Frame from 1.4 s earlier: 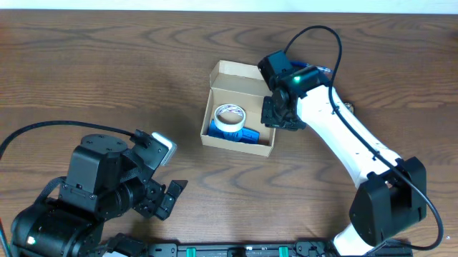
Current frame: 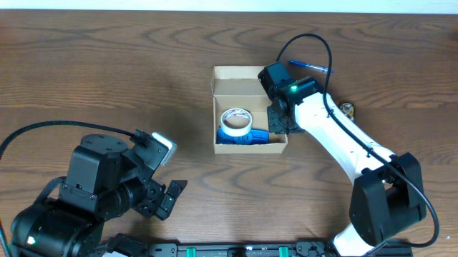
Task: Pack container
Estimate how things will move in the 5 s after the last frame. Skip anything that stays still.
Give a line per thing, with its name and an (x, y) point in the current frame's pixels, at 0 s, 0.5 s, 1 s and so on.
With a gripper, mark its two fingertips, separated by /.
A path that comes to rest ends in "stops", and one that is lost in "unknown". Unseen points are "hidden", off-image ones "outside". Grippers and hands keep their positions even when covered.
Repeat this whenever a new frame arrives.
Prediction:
robot's right gripper: (284, 126)/(294, 125) (276, 107)/(292, 106) (333, 80)/(373, 86) (350, 98)/(387, 105) (335, 107)/(368, 110) (338, 114)/(370, 115) (338, 115)/(368, 114) (338, 117)/(363, 115) (342, 115)/(359, 115) (345, 115)/(357, 115) (344, 108)/(355, 109)

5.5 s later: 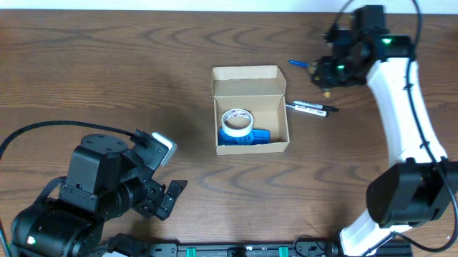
yellow correction tape dispenser: (319, 79) (263, 97) (272, 122) (273, 124) stops
robot's right gripper: (311, 79)/(323, 79) (259, 102)/(271, 100) (265, 123)/(277, 123) (269, 121)/(280, 122) (270, 124)/(281, 125) (267, 124)/(284, 125) (265, 124)/(281, 125) (273, 77)/(295, 75) (319, 59)/(345, 52) (319, 53)/(348, 44) (310, 46)/(335, 35)

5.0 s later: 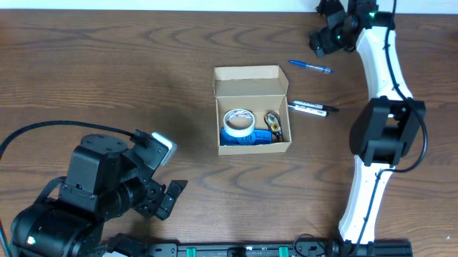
blue ballpoint pen: (311, 66) (311, 66) (311, 66) (311, 66) (311, 66) (310, 68) (309, 69) (313, 61) (321, 47) (304, 49) (266, 75)
robot's right gripper: (310, 46)/(335, 35) (304, 62)/(329, 48) (304, 66)/(325, 52) (300, 70)/(316, 57) (300, 69)/(312, 59) (301, 70)/(309, 64) (304, 68)/(306, 66) (306, 68)/(307, 67) (321, 45)/(322, 44) (289, 49)/(290, 48) (255, 78)/(255, 77)

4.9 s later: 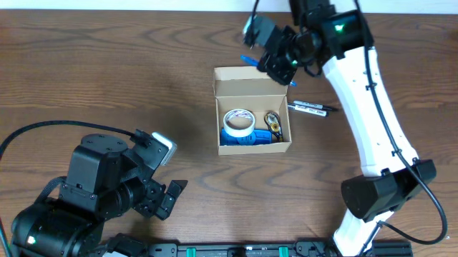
blue ballpoint pen: (268, 71) (256, 93) (249, 107) stops
robot's right gripper: (258, 70)/(259, 69) (244, 105)/(244, 104) (242, 110)/(241, 109) (242, 114)/(241, 105) (244, 114)/(244, 105) (263, 105)/(270, 64) (283, 91)/(305, 57) (309, 89)/(337, 65) (302, 114)/(326, 95) stops

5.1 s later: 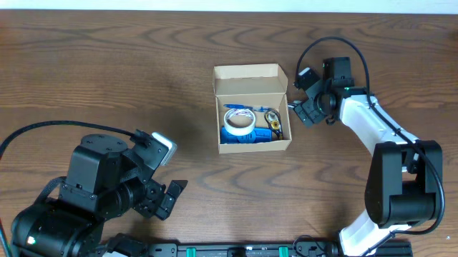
white and black marker: (306, 109) (306, 109) (306, 109) (306, 110) (306, 110) (306, 111) (301, 120) (300, 118) (307, 91) (306, 75) (272, 100)
slim marker with black cap: (316, 106) (316, 106) (316, 106) (316, 106) (316, 106) (316, 106) hidden hidden hidden (328, 99) hidden
robot's right gripper: (299, 113)/(323, 96) (298, 119)/(323, 102) (295, 122)/(321, 107) (300, 122)/(326, 110) (297, 124)/(323, 111) (291, 126)/(312, 114) (296, 122)/(304, 117) (299, 119)/(301, 118) (307, 89)/(309, 88) (295, 68)/(298, 67) (266, 106)/(267, 104)

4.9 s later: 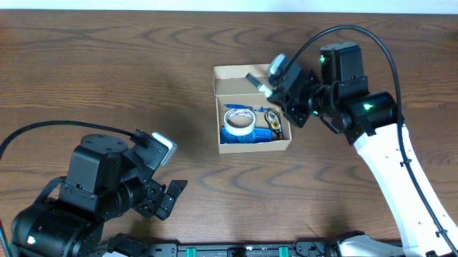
white and black marker: (276, 96) (253, 118) (253, 128) (252, 135) (252, 139) hidden hidden hidden hidden hidden hidden
robot's right gripper: (269, 100)/(270, 98) (251, 120)/(252, 118) (252, 130)/(253, 128) (258, 135)/(259, 133) (256, 139)/(260, 127) (250, 109)/(266, 80) (286, 84)/(321, 60) (326, 77)/(365, 70) (314, 88)/(348, 84) (313, 91)/(343, 89) (311, 96)/(336, 95)

